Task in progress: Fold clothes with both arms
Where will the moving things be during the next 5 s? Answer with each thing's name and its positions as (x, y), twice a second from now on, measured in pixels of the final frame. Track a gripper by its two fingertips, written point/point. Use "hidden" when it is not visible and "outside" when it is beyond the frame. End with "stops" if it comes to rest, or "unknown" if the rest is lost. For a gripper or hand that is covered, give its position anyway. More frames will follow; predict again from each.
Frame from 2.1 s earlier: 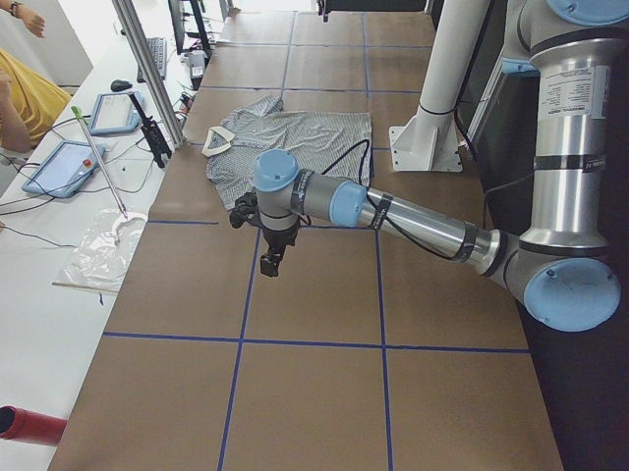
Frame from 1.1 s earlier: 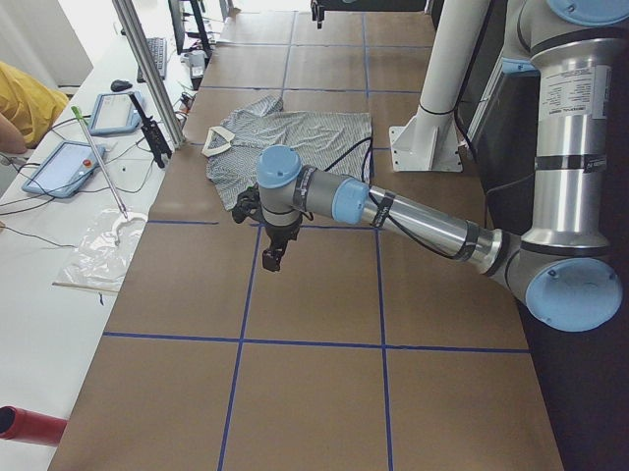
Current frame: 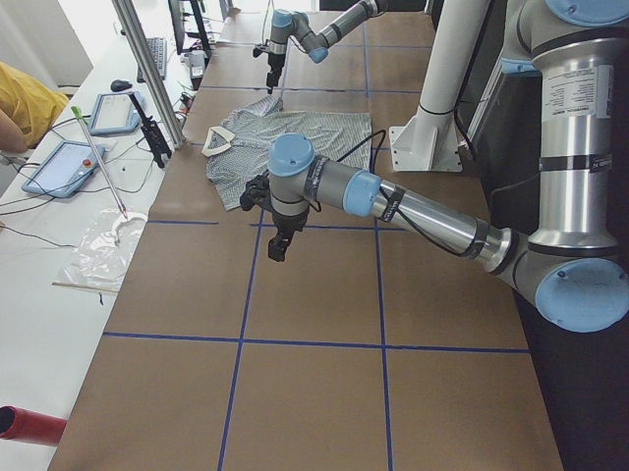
robot's left gripper: (281, 259)/(298, 232) (281, 258)/(298, 231) (281, 257)/(298, 230) (282, 255)/(299, 228) (282, 254)/(299, 228) (282, 255)/(299, 228) (263, 247)/(279, 221) (243, 211)/(251, 187) (224, 210)/(227, 192) (223, 211)/(225, 199) (226, 214)/(228, 204)
robot's right gripper: (271, 95)/(276, 88) (266, 100)/(271, 94) (266, 101)/(269, 98) (264, 100)/(264, 100) (255, 114)/(255, 114) (243, 127)/(244, 126) (233, 120)/(239, 114) (237, 98)/(246, 91) (253, 86)/(260, 80) (265, 82)/(272, 76) (267, 83)/(274, 78)

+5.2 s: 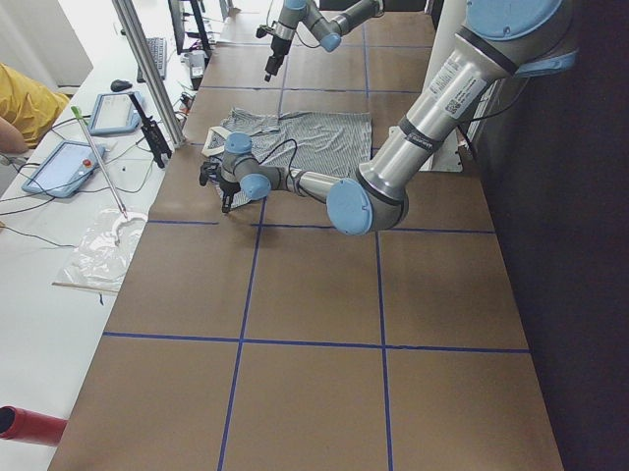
robot's left gripper: (226, 213)/(228, 204) (226, 192)/(226, 192) (244, 159)/(244, 159) (248, 156)/(248, 155) (255, 150)/(254, 135) (281, 148)/(279, 128) (285, 152)/(284, 131) (286, 154)/(284, 133) (286, 155)/(284, 134) (287, 155)/(285, 134) (306, 161)/(302, 139)
robot's right gripper: (267, 83)/(274, 78) (268, 85)/(275, 79) (269, 87)/(275, 81) (269, 88)/(276, 82) (271, 90)/(278, 84) (309, 109)/(319, 105) (353, 118)/(363, 111) (368, 121)/(376, 113) (369, 121)/(374, 116) (367, 116)/(368, 116) (366, 112)/(366, 112)

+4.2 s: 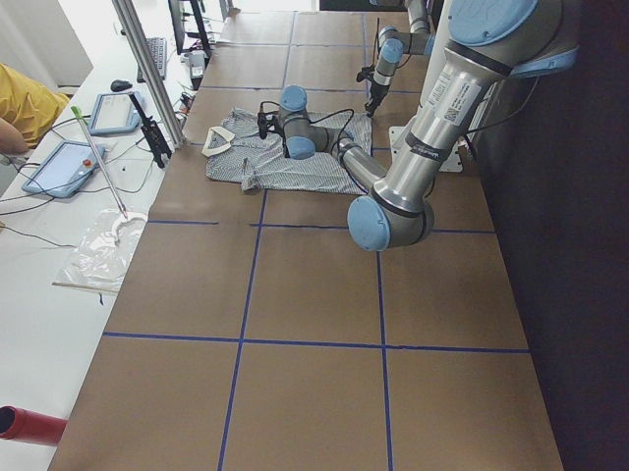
striped polo shirt: (290, 151) (290, 151) (290, 151) (290, 151) (290, 151) (291, 150) (294, 150) (306, 148) (300, 150) (294, 152) (287, 153)
robot's left gripper: (286, 156)/(284, 134) (289, 155)/(286, 134) (334, 171)/(329, 151) (366, 194)/(358, 179) (372, 199)/(365, 187) (370, 192)/(368, 188) (371, 183)/(371, 183) (395, 174)/(395, 174) (392, 168)/(392, 168) (332, 161)/(332, 161) (278, 162)/(278, 162)
robot's right gripper: (369, 119)/(371, 117) (366, 115)/(366, 114) (367, 111)/(367, 111) (368, 111)/(368, 111) (370, 112)/(370, 112) (370, 112)/(371, 112) (372, 113)/(372, 112) (381, 107)/(381, 107) (377, 98)/(377, 97) (338, 97)/(339, 97) (288, 99)/(288, 99)

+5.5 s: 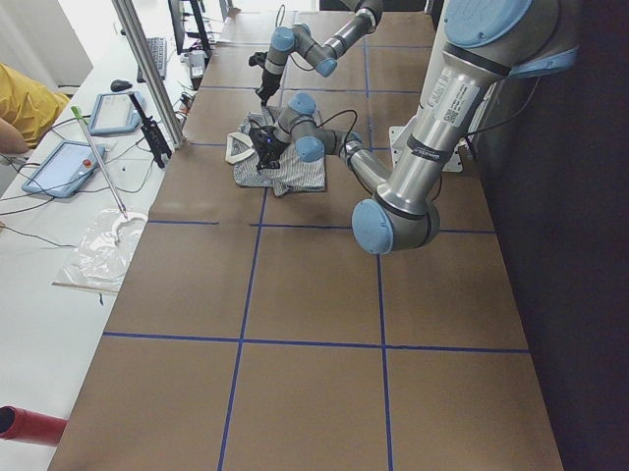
striped polo shirt: (280, 153) (280, 153) (279, 154) (279, 154) (279, 154) (279, 154) (279, 154) (279, 154) (282, 150) (286, 147) (319, 138)
robot's left gripper: (259, 169)/(259, 169) (252, 181)/(252, 180) (254, 180)/(253, 177) (255, 175)/(254, 170) (255, 172)/(254, 167) (254, 174)/(253, 169) (253, 174)/(252, 169) (253, 175)/(252, 170) (253, 175)/(252, 170) (253, 175)/(252, 171) (256, 163)/(255, 159)
robot's right gripper: (264, 106)/(264, 106) (257, 112)/(258, 112) (258, 112)/(264, 109) (275, 100)/(283, 97) (287, 105)/(297, 101) (302, 111)/(311, 106) (309, 114)/(317, 109) (313, 116)/(318, 113) (315, 115)/(317, 114) (328, 106)/(328, 106) (378, 96)/(378, 96)

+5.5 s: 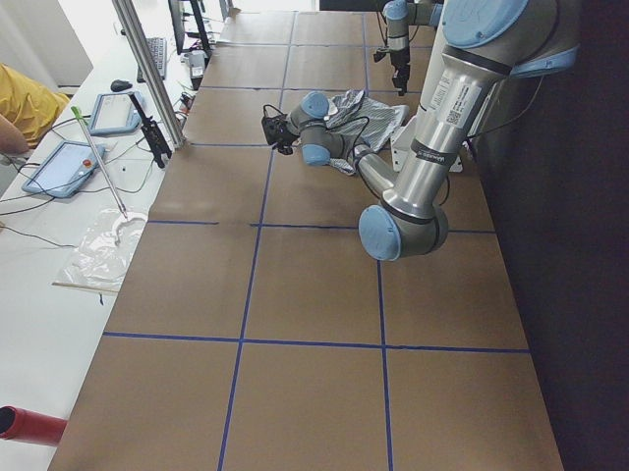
striped polo shirt: (352, 130) (351, 131) (351, 132) (351, 132) (350, 132) (338, 133) (326, 134) (314, 143) (303, 151) stops
robot's left gripper: (275, 149)/(274, 144) (321, 159)/(318, 151) (350, 169)/(345, 161) (358, 176)/(353, 168) (350, 174)/(350, 174) (309, 166)/(308, 166) (253, 164)/(253, 164) (248, 158)/(245, 152) (271, 158)/(268, 150) stops
robot's right gripper: (400, 97)/(403, 94) (364, 85)/(375, 80) (357, 85)/(369, 80) (360, 90)/(371, 85) (362, 92)/(373, 86) (361, 92)/(372, 87) (358, 92)/(369, 87) (342, 100)/(354, 96) (330, 126)/(340, 118) (328, 143)/(335, 131) (332, 145)/(337, 131)

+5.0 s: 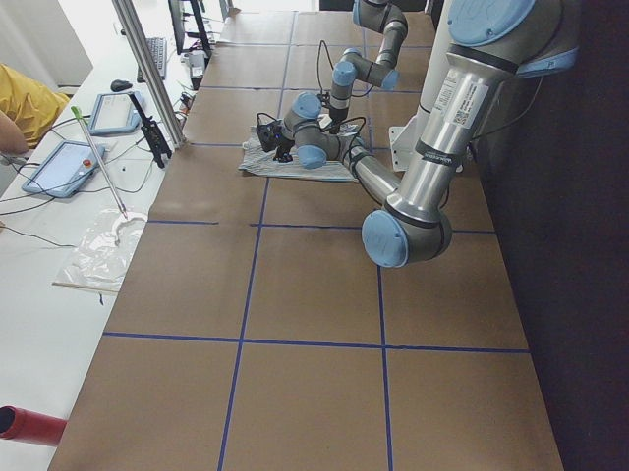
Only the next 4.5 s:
robot's right gripper: (332, 145)/(337, 131) (337, 124)/(340, 111) (339, 112)/(342, 99) (344, 118)/(350, 107) (351, 125)/(361, 115) (344, 123)/(354, 116) (343, 124)/(352, 118) (344, 125)/(350, 121) (346, 126)/(349, 123) (350, 125)/(351, 124)

